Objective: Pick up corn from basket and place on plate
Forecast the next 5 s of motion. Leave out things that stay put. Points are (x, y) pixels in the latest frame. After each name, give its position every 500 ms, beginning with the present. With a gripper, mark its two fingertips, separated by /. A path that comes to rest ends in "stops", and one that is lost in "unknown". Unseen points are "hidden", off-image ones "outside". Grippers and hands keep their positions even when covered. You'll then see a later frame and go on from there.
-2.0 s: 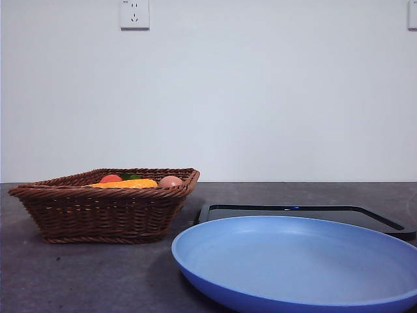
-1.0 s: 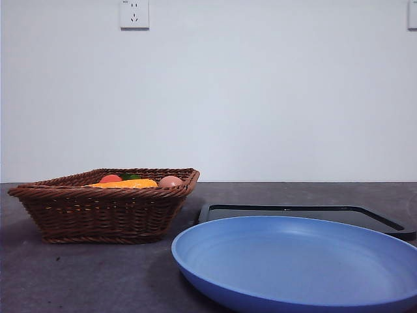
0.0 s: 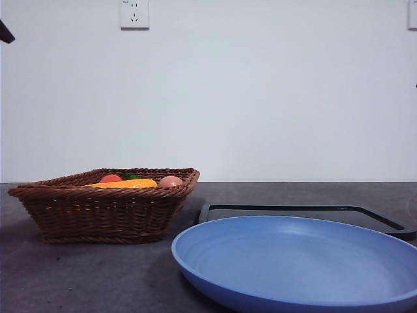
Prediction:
blue plate: (300, 264) (300, 264) (300, 264) (296, 233) (309, 157) (317, 132) (319, 132) (316, 132) (295, 139) (260, 159) (259, 167)
orange-yellow corn cob: (119, 194) (119, 194) (119, 194) (119, 194) (119, 194) (119, 194) (119, 194) (122, 178) (166, 94) (225, 101) (230, 140)
left gripper: (12, 40)/(9, 42) (14, 37)/(12, 39) (15, 37)/(12, 38) (23, 39)/(19, 41) (84, 101)/(46, 116) (128, 177)/(100, 171) (129, 203)/(107, 195) (130, 188)/(112, 181) (187, 98)/(158, 101) (249, 105)/(212, 111) (260, 144)/(223, 149)
right gripper: outside (377, 186)/(411, 204) (361, 232)/(388, 242) (361, 210)/(369, 215) (377, 138)/(381, 142) (384, 117)/(388, 121) (384, 117)/(388, 121) (381, 118)/(385, 122) (360, 129)/(363, 132) (327, 162)/(330, 165) (327, 163)/(330, 167)

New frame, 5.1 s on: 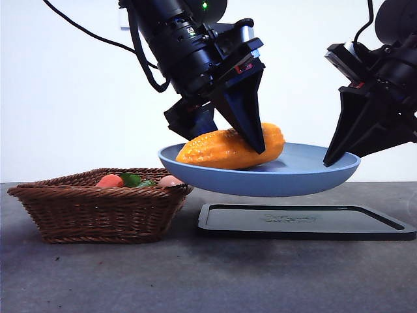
blue plate: (259, 169) (269, 174) (297, 164) (292, 210) stops
orange-yellow corn cob: (231, 148) (240, 152) (274, 148) (271, 195) stops
left gripper: (262, 152)/(225, 156) (263, 92)/(225, 114) (258, 55)/(222, 84) (256, 54)/(219, 84) (250, 56)/(214, 86) (231, 64)/(202, 88) (209, 78)/(204, 79) (225, 74)/(222, 75) (238, 49)/(234, 51) outside outside
right gripper: (327, 164)/(330, 167) (336, 170)/(340, 174) (356, 161)/(358, 164) (349, 207)/(355, 211) (347, 179)/(370, 193) (364, 59)/(384, 74) (388, 39)/(395, 42) stops

